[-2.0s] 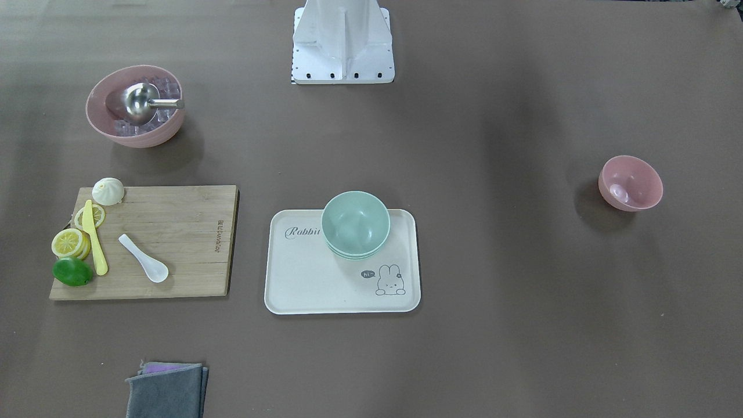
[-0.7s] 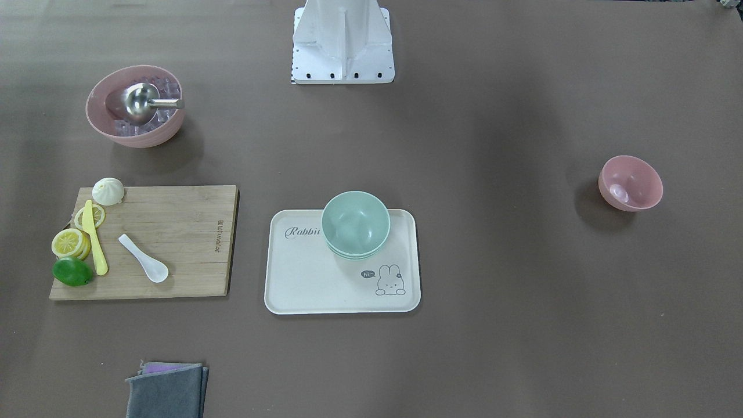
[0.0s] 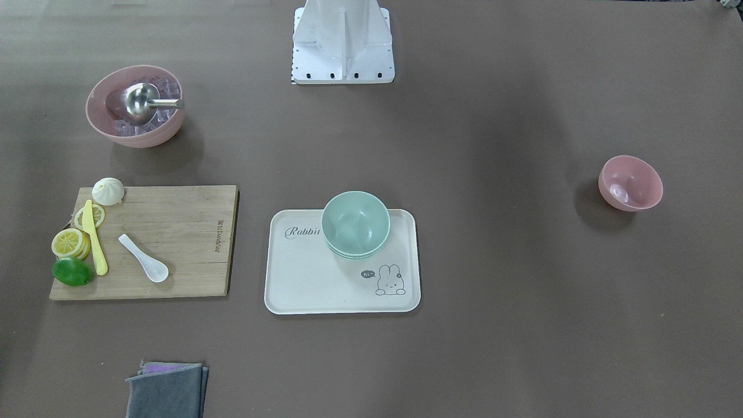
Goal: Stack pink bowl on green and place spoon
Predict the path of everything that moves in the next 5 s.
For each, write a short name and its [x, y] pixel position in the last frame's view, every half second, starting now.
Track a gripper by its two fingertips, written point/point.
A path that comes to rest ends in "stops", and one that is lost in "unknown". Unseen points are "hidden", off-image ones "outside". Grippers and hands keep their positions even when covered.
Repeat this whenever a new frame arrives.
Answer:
small pink bowl: [630, 183] [630, 183] [630, 183] [630, 183] [630, 183] [625, 182] [618, 180] [611, 178] [557, 182] [472, 189] [384, 196]
robot's left gripper: outside outside outside [738, 190]/[695, 184] [699, 202]/[661, 193] [672, 198]/[647, 190] [651, 188]/[650, 187] [637, 185]/[636, 184] [587, 184]/[585, 184] [479, 176]/[477, 176] [405, 183]/[403, 184]

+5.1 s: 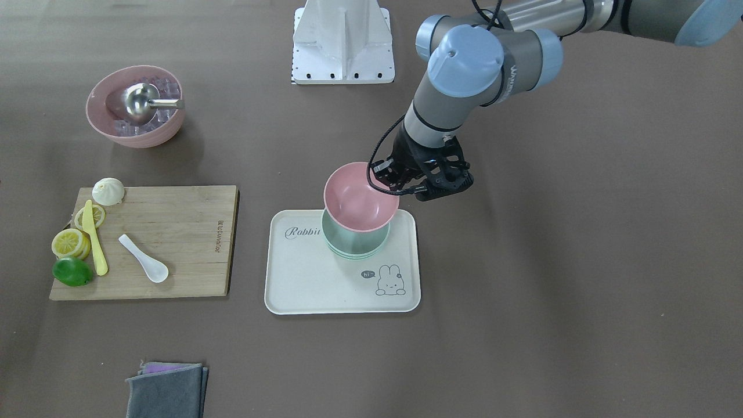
small pink bowl: [361, 197] [357, 211] [354, 223] stops
robot's left gripper: [394, 187]/[393, 187] [384, 200]/[383, 201] [386, 212]/[385, 212] [387, 212]/[386, 213] [389, 210]/[386, 210] [459, 204]/[417, 203] [634, 208]/[589, 197] outside/[736, 170] outside stops
robot's right gripper: outside outside outside outside outside [8, 195]/outside [45, 206]/outside [97, 209]/[47, 236] [142, 231]/[101, 259] [148, 240]/[115, 264] [146, 244]/[125, 260]

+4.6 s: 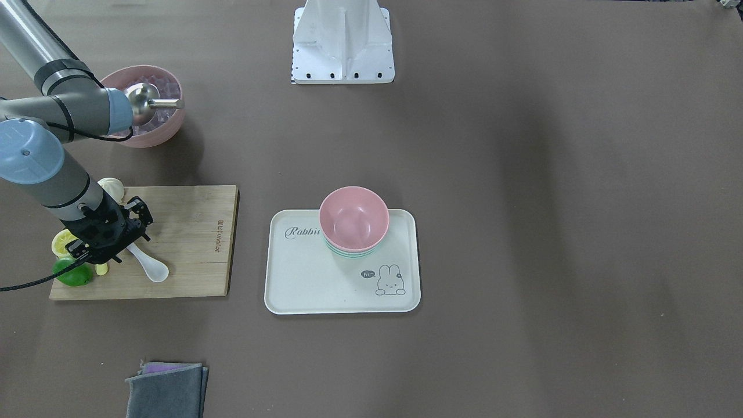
white soup spoon: [146, 261] [146, 261] [147, 262] [147, 262] [151, 264] [169, 265] [231, 242] [296, 219] [351, 202] [350, 208] [350, 214]
robot's right gripper: [148, 241]/[118, 263] [146, 244]/[125, 259] [144, 246]/[127, 258] [142, 248]/[129, 258] [142, 253]/[134, 259] [163, 250]/[154, 255] [238, 201]/[228, 204] [329, 186]/[320, 187] [357, 179]/[348, 180] [356, 190]/[348, 190] [353, 198]/[345, 198]

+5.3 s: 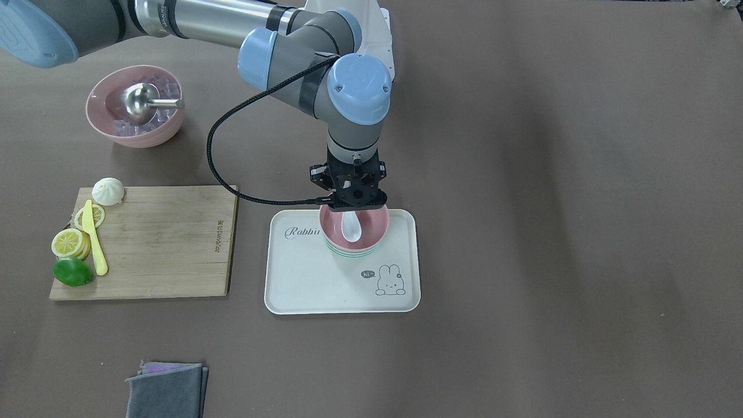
robot's right gripper: [353, 198]/[344, 199] [367, 198]/[327, 200] [315, 238]/[262, 241] [166, 275]/[104, 277] outside outside outside outside stops

